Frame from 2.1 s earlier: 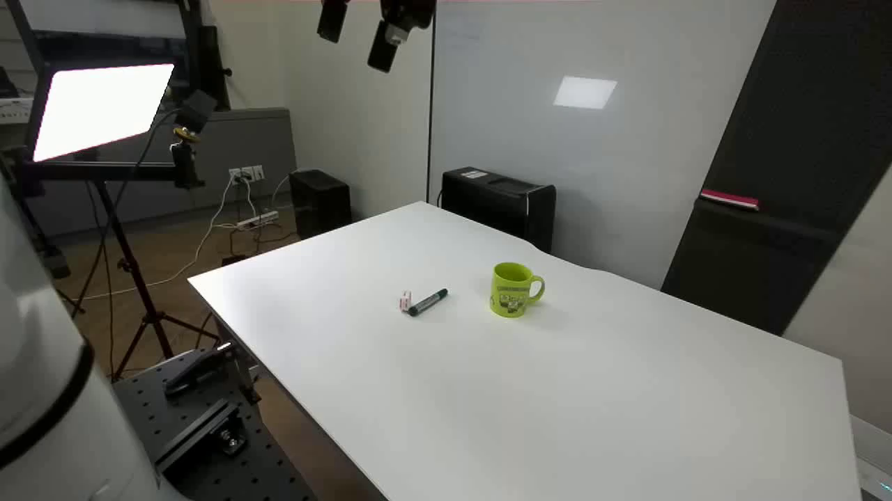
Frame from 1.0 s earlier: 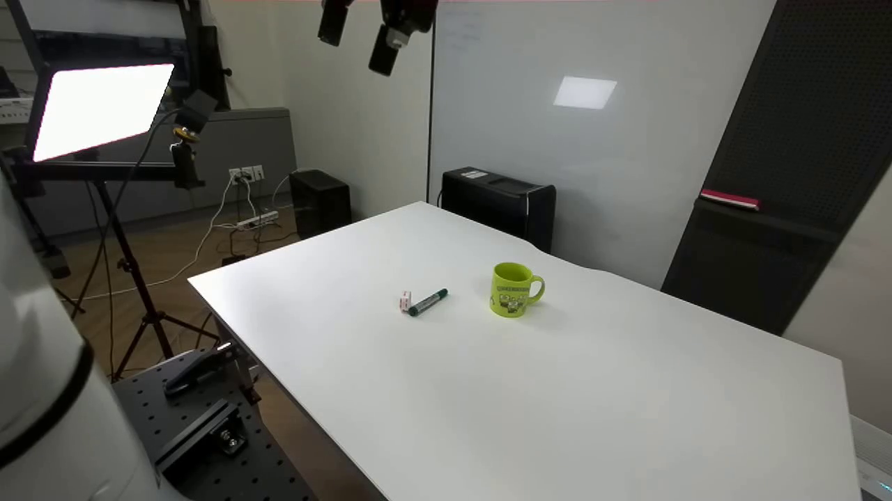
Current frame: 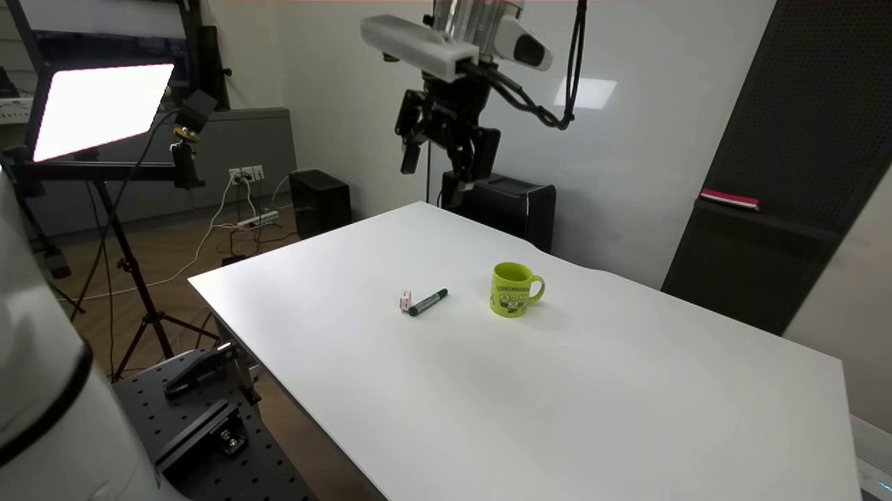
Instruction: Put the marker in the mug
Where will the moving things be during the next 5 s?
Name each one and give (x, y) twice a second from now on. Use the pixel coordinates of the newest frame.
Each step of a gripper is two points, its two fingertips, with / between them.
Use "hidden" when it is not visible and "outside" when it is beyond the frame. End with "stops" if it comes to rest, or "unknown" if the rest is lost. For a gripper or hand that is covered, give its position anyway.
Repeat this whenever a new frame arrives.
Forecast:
gripper: (451, 202)/(410, 173) (455, 222)/(415, 193) (456, 226)/(416, 197) (463, 246)/(427, 218) (473, 250)/(440, 226) (470, 262)/(439, 241) (452, 270)/(421, 251) (455, 279)/(427, 259) (449, 291)/(424, 270) (443, 300)/(418, 279) (440, 303)/(415, 281)

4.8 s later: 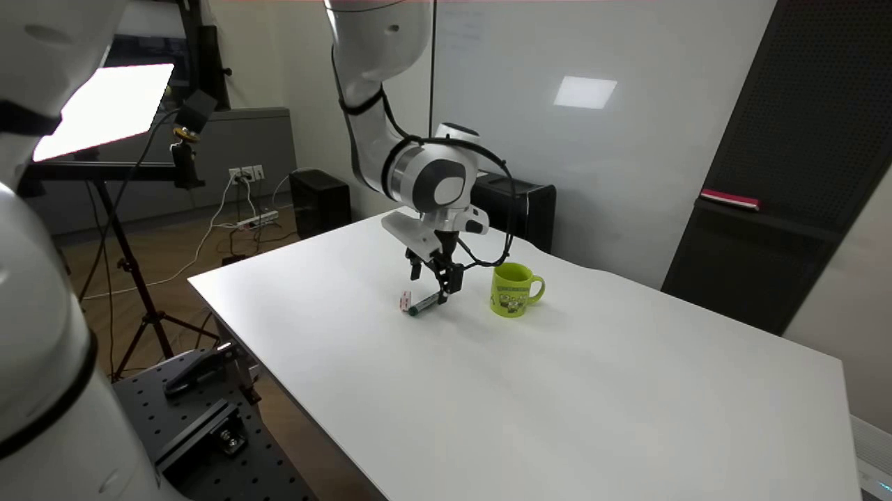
green marker: (428, 302) (428, 302) (428, 302) (428, 302) (428, 302) (430, 302) (433, 308) (454, 306) (473, 302) (486, 278) (501, 256)
gripper: (441, 301)/(417, 280) (440, 303)/(415, 282) (440, 304)/(415, 282) (444, 309)/(419, 288) (438, 321)/(412, 301) (433, 323)/(415, 309) (430, 319)/(425, 315) (450, 324)/(445, 320) (465, 315)/(460, 311) (470, 293)/(465, 289) (489, 261)/(485, 256)

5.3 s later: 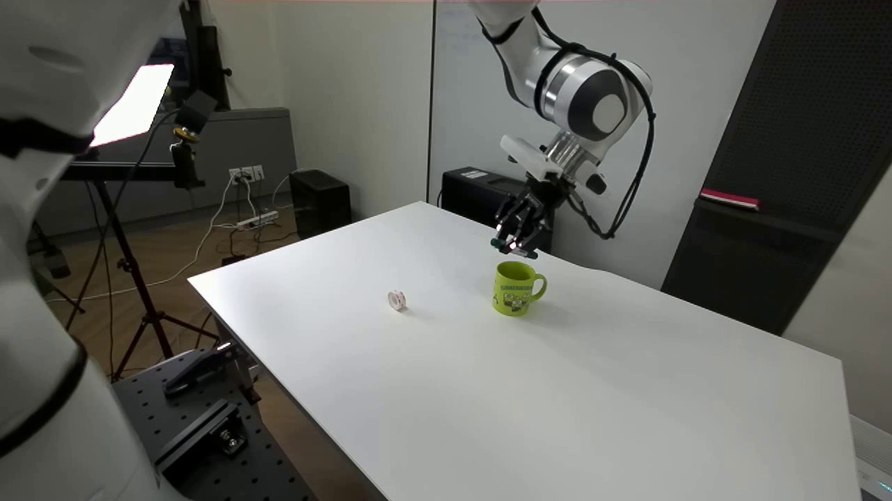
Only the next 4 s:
green marker: (514, 249) (518, 269) (511, 267) (509, 245) (504, 247) (499, 254) (499, 262) (503, 267) (508, 272)
gripper: (501, 255)/(497, 250) (505, 273)/(502, 267) (501, 272)/(499, 267) (498, 251)/(495, 245) (493, 252)/(491, 247) (485, 260)/(483, 254) (486, 269)/(485, 264) (487, 279)/(486, 268) (487, 281)/(483, 255)

